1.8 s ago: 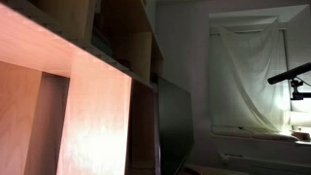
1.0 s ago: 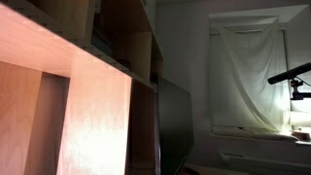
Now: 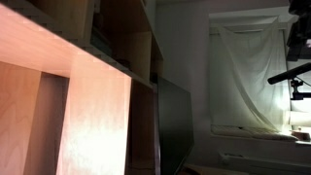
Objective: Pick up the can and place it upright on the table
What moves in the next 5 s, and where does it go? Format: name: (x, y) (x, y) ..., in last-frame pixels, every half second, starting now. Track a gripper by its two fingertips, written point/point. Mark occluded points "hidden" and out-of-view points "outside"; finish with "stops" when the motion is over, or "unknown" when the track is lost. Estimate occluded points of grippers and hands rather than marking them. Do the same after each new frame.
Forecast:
gripper: (291, 60)/(304, 57) (290, 62)/(303, 60) (281, 79)/(283, 79) (281, 92)/(278, 91) (281, 94)/(279, 94) (282, 100)/(276, 94) (279, 116)/(265, 100) (255, 113)/(242, 93) (249, 115)/(237, 97) (250, 117)/(237, 99) (249, 122)/(236, 104)

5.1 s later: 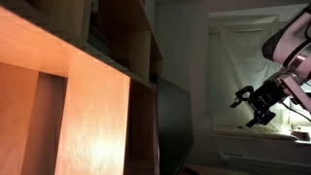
gripper: (248, 127)/(233, 109) (240, 147)/(222, 133) (236, 161)/(216, 149) (229, 162)/(210, 152) (228, 171)/(208, 161) outside outside outside outside outside outside

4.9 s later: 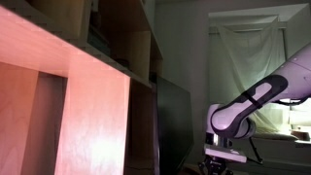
dark soda can with red logo: hidden hidden hidden (240, 155) (236, 159) (231, 164) (227, 168) (224, 167) (221, 166) (219, 163) (217, 165)
gripper: outside outside outside (244, 166)/(235, 160) (237, 170)/(229, 165) outside outside outside outside/(217, 173) (223, 173)/(216, 170) outside

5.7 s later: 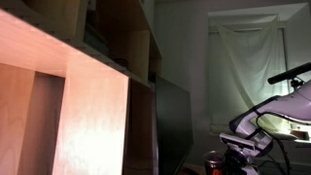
dark soda can with red logo: (214, 169) (212, 168) (210, 167) (210, 165) (209, 161) (211, 159) (212, 157) (212, 158) (212, 159) (212, 162) (214, 164)
gripper: outside outside outside outside (213, 172)/(208, 169) (213, 168)/(208, 165) (214, 169)/(209, 165) (214, 170)/(209, 166) (215, 170)/(209, 167) (218, 169)/(205, 161) (221, 165)/(202, 151)

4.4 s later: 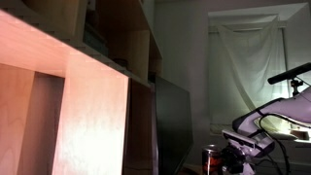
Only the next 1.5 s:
dark soda can with red logo: (212, 161) (214, 164) (214, 164) (217, 165)
gripper: (217, 170)/(207, 163) (221, 166)/(202, 151) (221, 165)/(202, 150) (224, 169)/(203, 154)

